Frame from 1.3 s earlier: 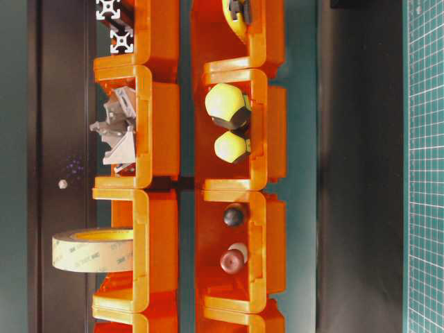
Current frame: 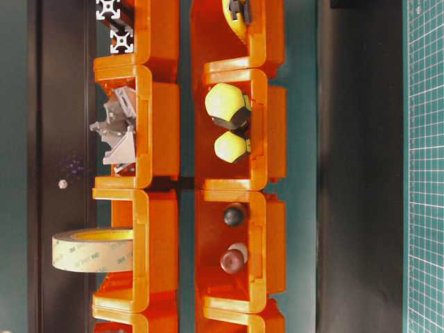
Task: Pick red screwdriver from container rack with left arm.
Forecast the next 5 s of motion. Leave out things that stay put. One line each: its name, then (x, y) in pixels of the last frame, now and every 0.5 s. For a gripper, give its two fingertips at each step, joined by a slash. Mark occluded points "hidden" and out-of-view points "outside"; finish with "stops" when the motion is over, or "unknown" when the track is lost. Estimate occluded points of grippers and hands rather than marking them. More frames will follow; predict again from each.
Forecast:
red and white screwdriver: (236, 257) (236, 257) (236, 257) (236, 257) (236, 257) (233, 256) (231, 254) (227, 253) (173, 255) (119, 256) (161, 218)
black two-finger gripper: outside outside outside (195, 260)/(222, 265) (204, 245)/(260, 256) (207, 247)/(259, 257) (209, 253)/(248, 260) (210, 259)/(238, 263) outside outside outside

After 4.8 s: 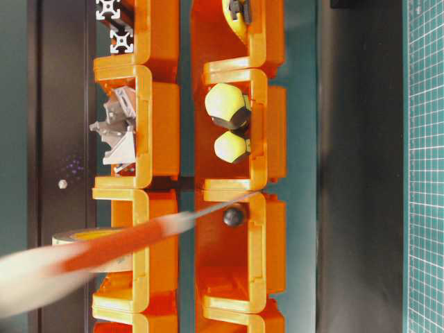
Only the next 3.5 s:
red and white screwdriver: (87, 257) (271, 163) (367, 156) (441, 96) (440, 75) stops
black two-finger gripper: outside (205, 179)/(249, 192) (312, 164)/(352, 181) (378, 211)/(390, 218) (290, 292)/(293, 301) outside outside outside

